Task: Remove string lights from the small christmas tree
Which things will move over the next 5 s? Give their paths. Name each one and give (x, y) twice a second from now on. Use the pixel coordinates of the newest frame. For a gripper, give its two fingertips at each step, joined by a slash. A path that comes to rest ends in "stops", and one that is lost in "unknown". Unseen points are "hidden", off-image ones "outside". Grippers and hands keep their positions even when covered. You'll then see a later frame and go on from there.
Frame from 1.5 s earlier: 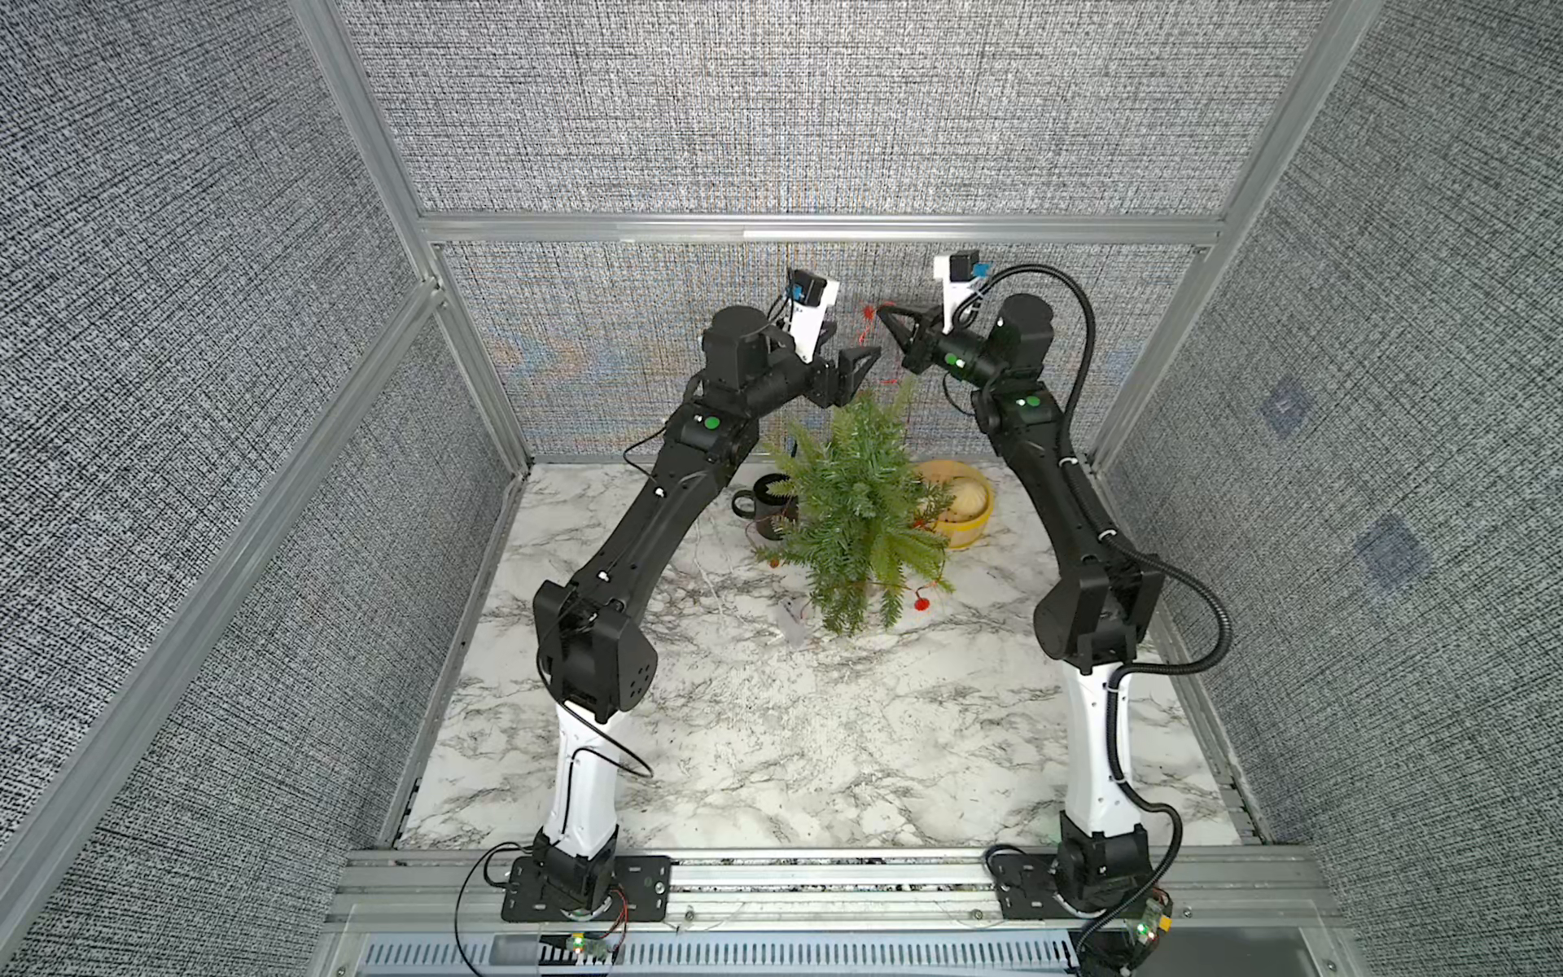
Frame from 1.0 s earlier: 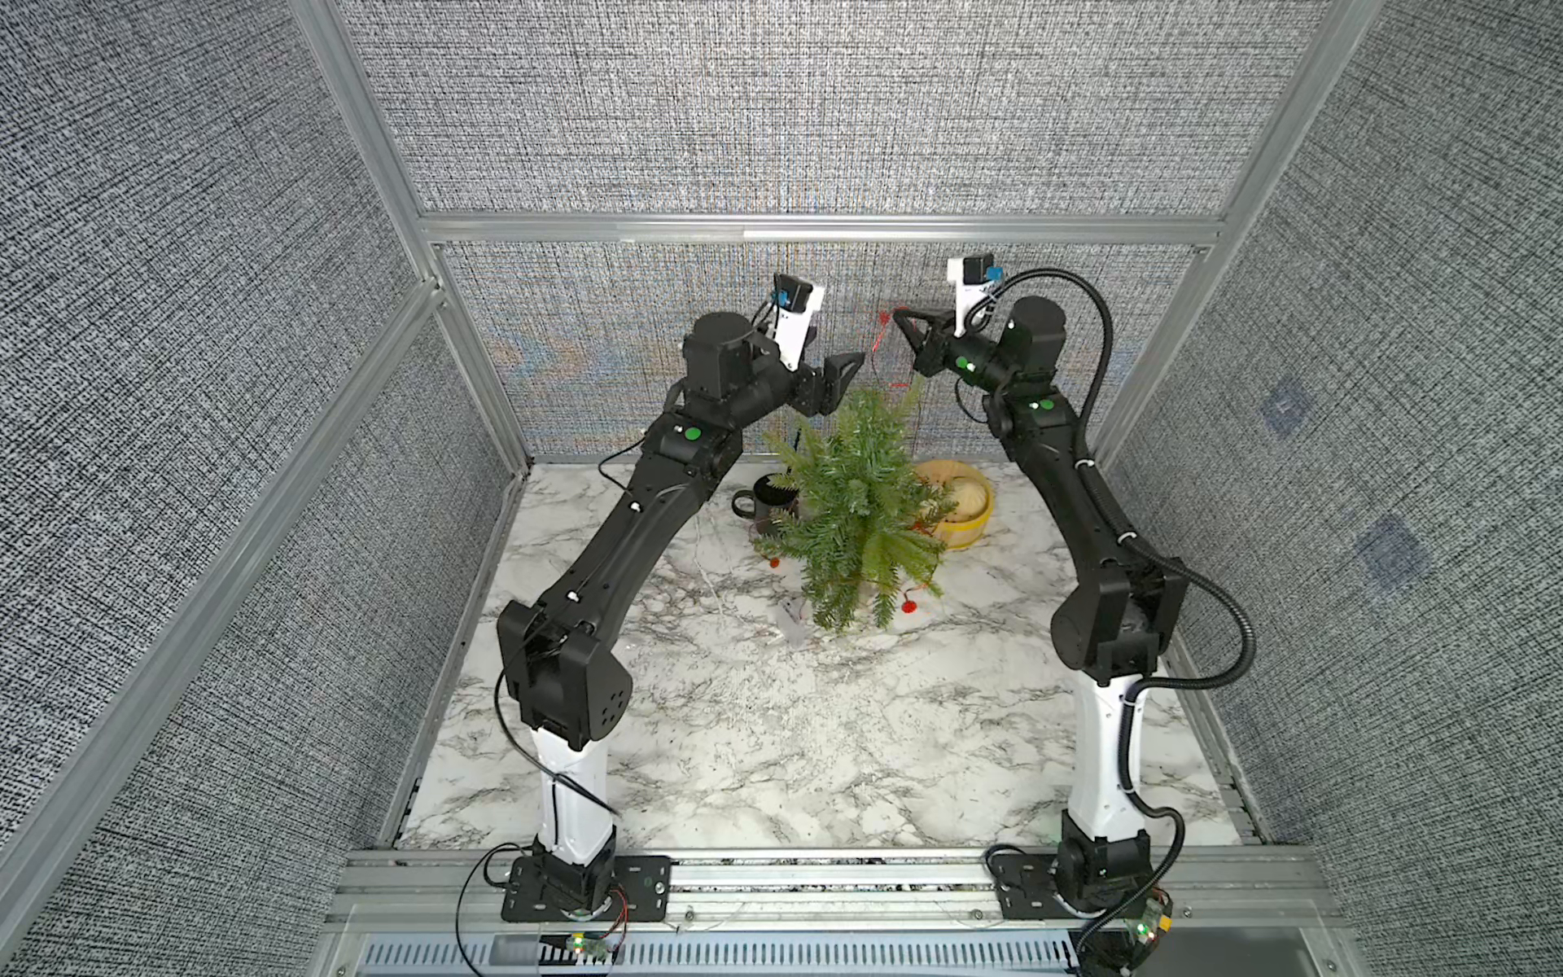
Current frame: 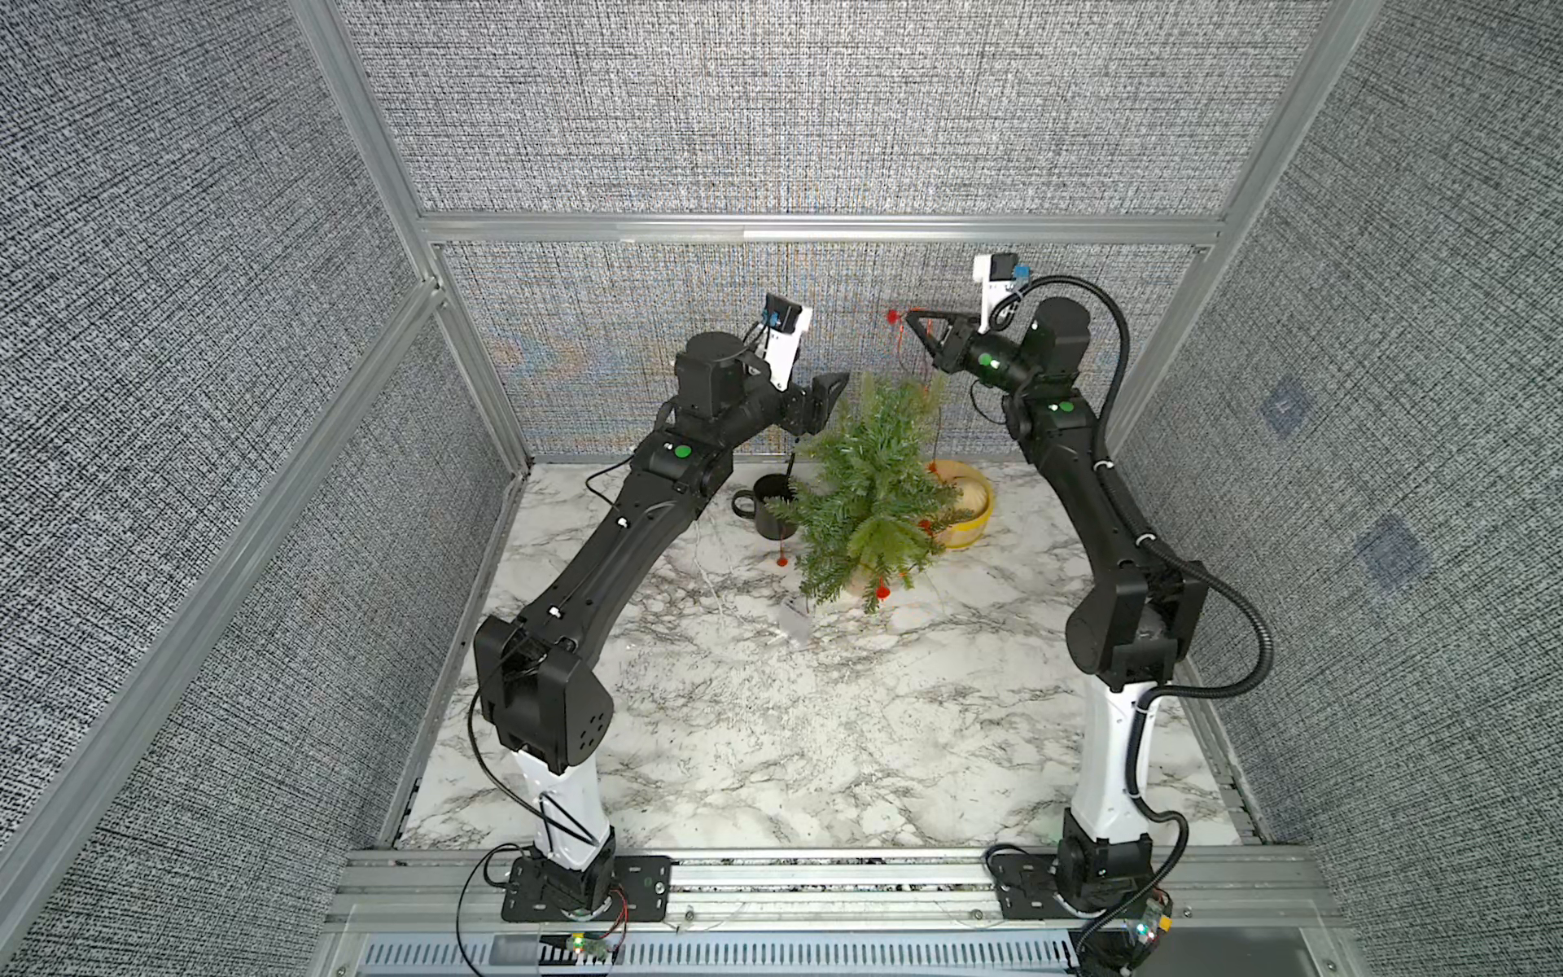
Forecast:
red string lights: (857, 493) (858, 493) (860, 493) (874, 489) (888, 485) (898, 485) (911, 484) (933, 477) (953, 470) (960, 477) (984, 481)
left gripper: (813, 359)/(850, 374) (813, 363)/(849, 377) (813, 366)/(847, 381) (813, 368)/(845, 383) (811, 374)/(843, 384) (806, 383)/(838, 390) (801, 395)/(831, 399) (793, 405)/(822, 406) (786, 414)/(815, 414) (783, 420)/(809, 420) (776, 434)/(803, 429)
right gripper: (904, 315)/(909, 310) (901, 320)/(906, 315) (899, 325)/(904, 320) (931, 329)/(936, 324) (960, 328)/(965, 323) (973, 334)/(978, 329) (995, 343)/(1000, 338) (1028, 330)/(1034, 325) (1051, 320)/(1058, 315) (1052, 345)/(1059, 340) (1095, 361)/(1102, 357)

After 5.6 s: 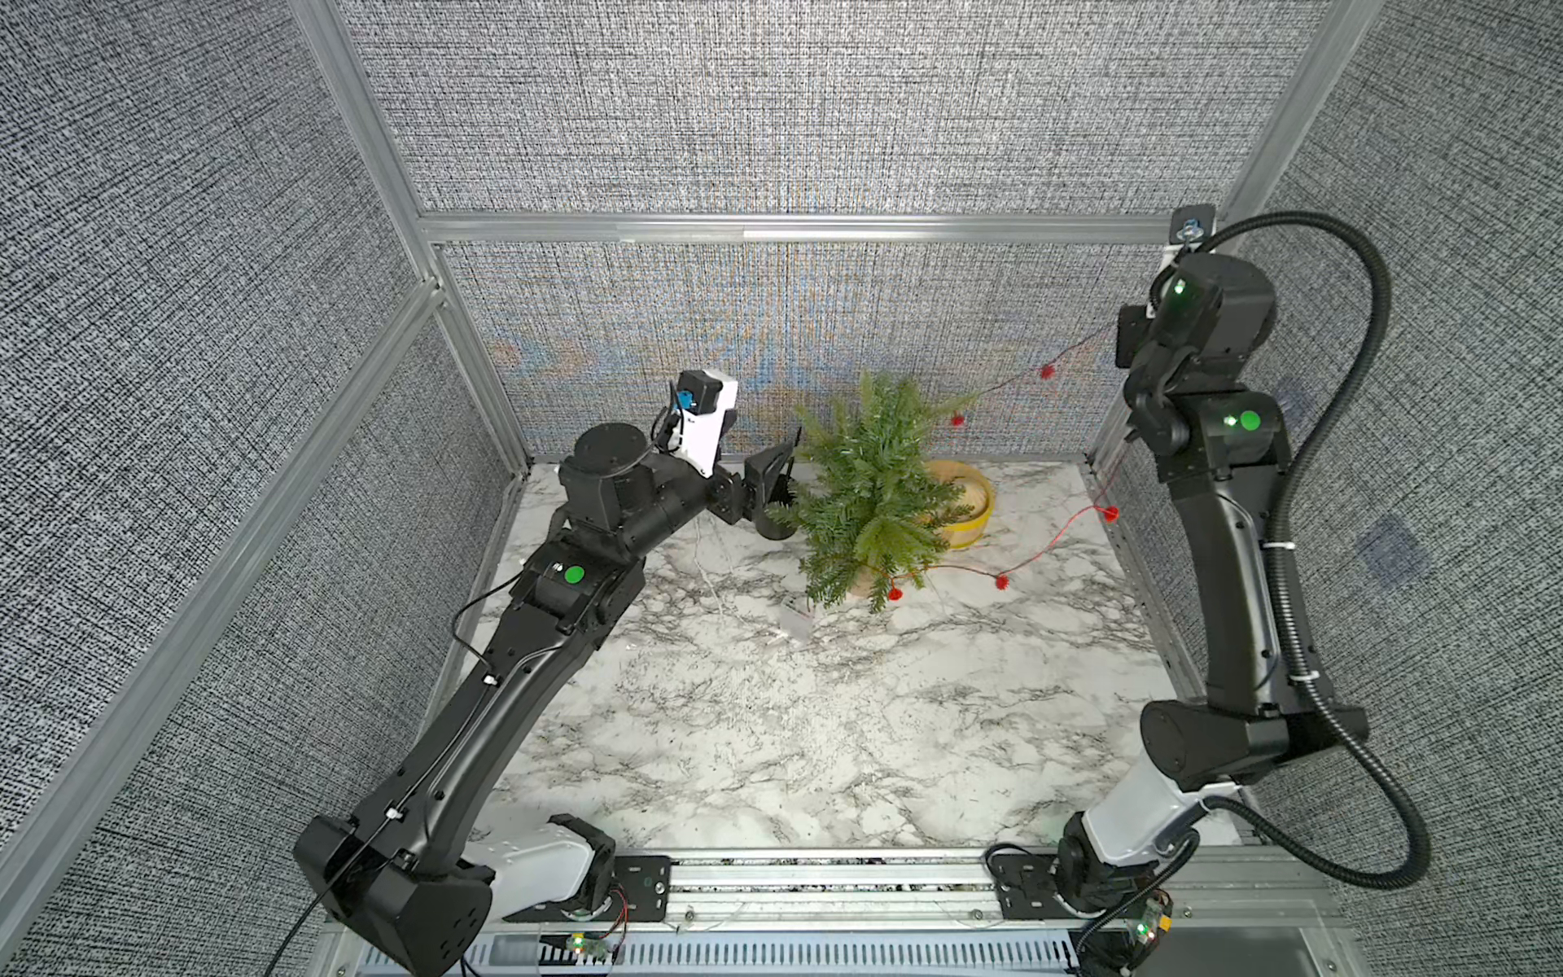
red string lights: (1001, 498) (1005, 474) (984, 505) (949, 571) (927, 606) (927, 621) (923, 625) stops
left gripper: (772, 447)/(796, 442) (770, 454)/(794, 449) (772, 471)/(796, 476) (778, 498)/(800, 517) (795, 565)/(825, 579) (864, 600)/(895, 614) (864, 586)/(896, 595) (862, 576)/(893, 578) (855, 573)/(875, 573) (864, 594)/(880, 596) (866, 608)/(885, 611)
right gripper: (1126, 315)/(1133, 310) (1143, 297)/(1150, 292) (1117, 373)/(1124, 368) (1063, 506)/(1070, 502) (1032, 591)/(1039, 586) (1026, 617)/(1033, 612) (1023, 628)/(1030, 623) (1018, 633)/(1025, 628) stops

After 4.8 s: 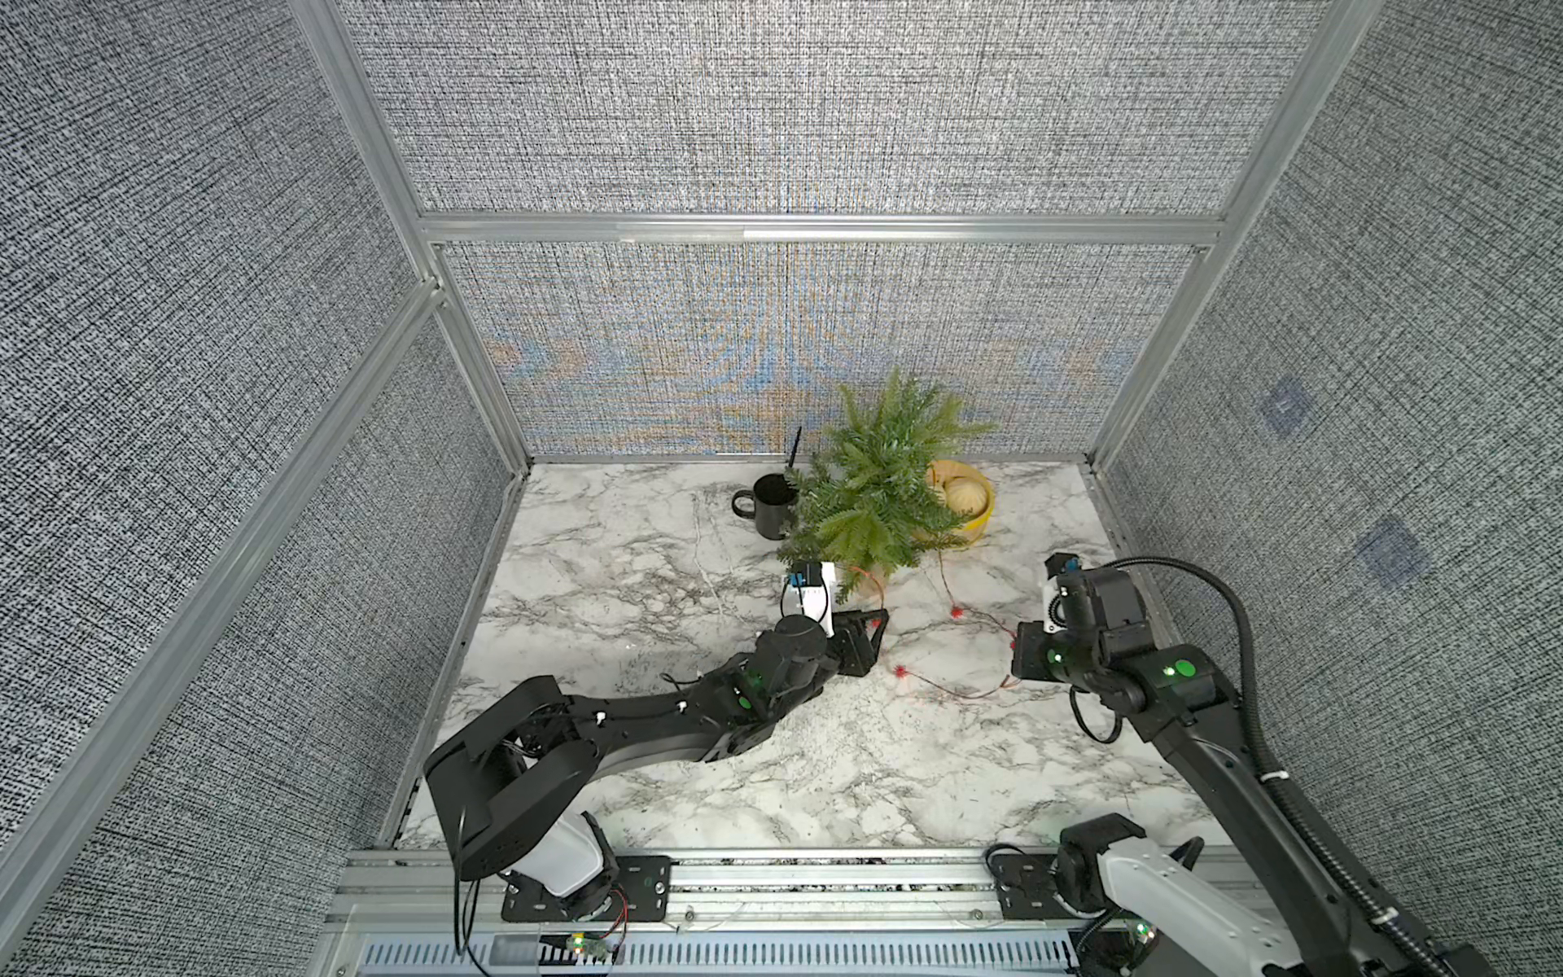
red string lights: (916, 628) (913, 633) (918, 637) (914, 637) (905, 632) (896, 624) (890, 610) (885, 595) (881, 581) (876, 583) (897, 612)
left gripper: (872, 608)/(889, 611) (857, 608)/(879, 611) (882, 594)/(906, 598) (872, 592)/(879, 594) (852, 579)/(859, 581) (810, 558)/(818, 561) (770, 540)/(777, 542) (772, 508)/(779, 510) (777, 480)/(784, 482) (768, 496)/(775, 499) (797, 564)/(805, 567)
right gripper: (1016, 640)/(1023, 635) (1011, 647)/(1018, 642) (1011, 650)/(1018, 645) (1010, 649)/(1017, 644) (1003, 644)/(1010, 639) (996, 637)/(1003, 632) (990, 631)/(997, 626) (985, 627)/(993, 622) (981, 623)/(988, 618) (980, 626)/(987, 621) (1008, 627)/(1015, 623)

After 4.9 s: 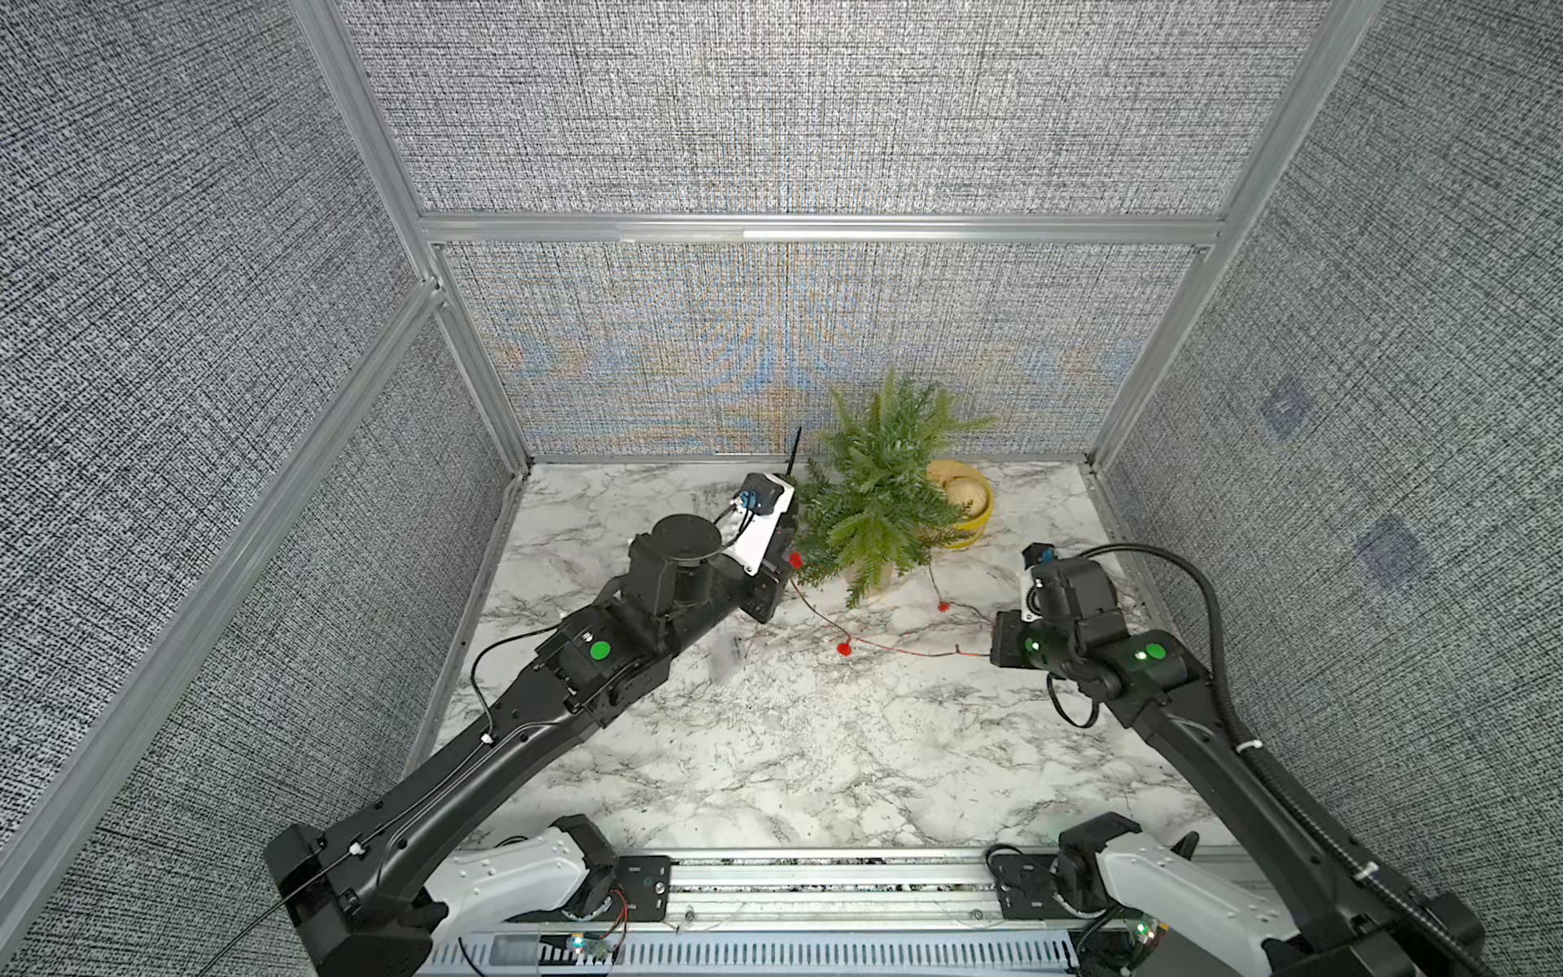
red string lights: (889, 613) (953, 606) (1016, 567) (1040, 574) (963, 613) (926, 660) (926, 664) (927, 657) (946, 628) (982, 625) (987, 671)
left gripper: (791, 562)/(799, 564) (837, 580)/(844, 585) (863, 585)/(870, 589) (878, 583)/(885, 588) (869, 578)/(877, 583) (875, 586)/(882, 591) (879, 588)/(886, 593) (882, 587)/(889, 592) (887, 580)/(894, 585) (930, 583)/(937, 589) (986, 612)/(993, 620)
right gripper: (996, 633)/(1004, 628) (1084, 594)/(1091, 589) (1167, 544)/(1175, 539) (1200, 534)/(1207, 529) (1095, 581)/(1104, 574) (1009, 611)/(1030, 586) (990, 563)/(1004, 545) (983, 515)/(991, 506) (1022, 482)/(1028, 477) (1070, 514)/(1078, 508) (1039, 604)/(1048, 593)

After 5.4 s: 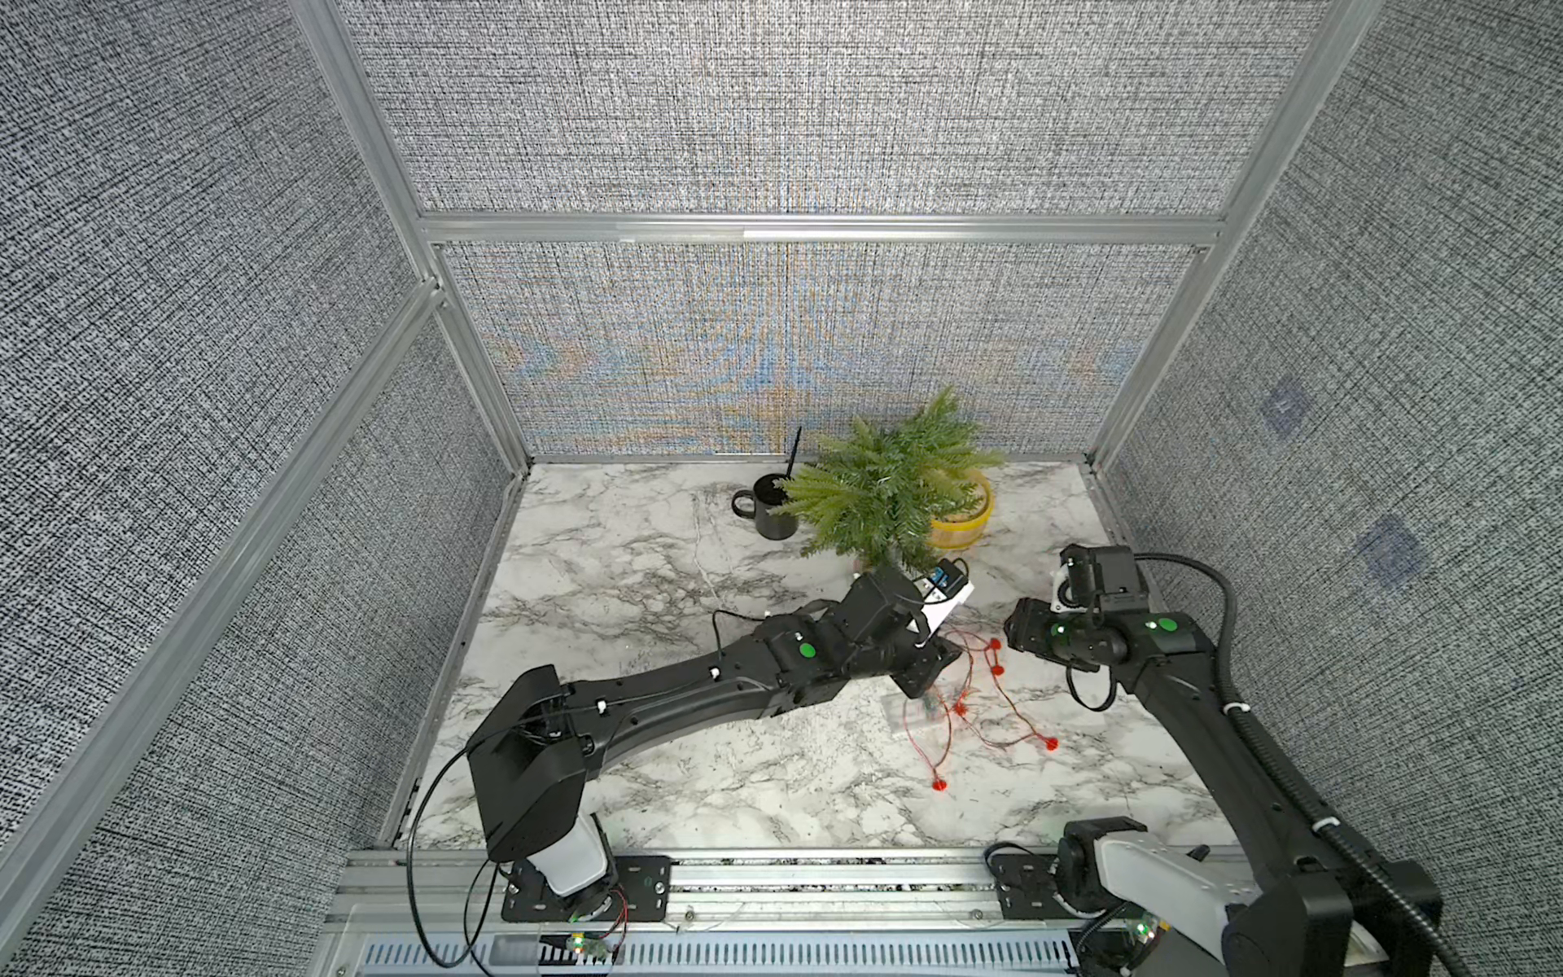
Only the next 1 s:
left gripper: (957, 642)/(965, 650) (791, 604)/(824, 618) (611, 562)/(659, 567)

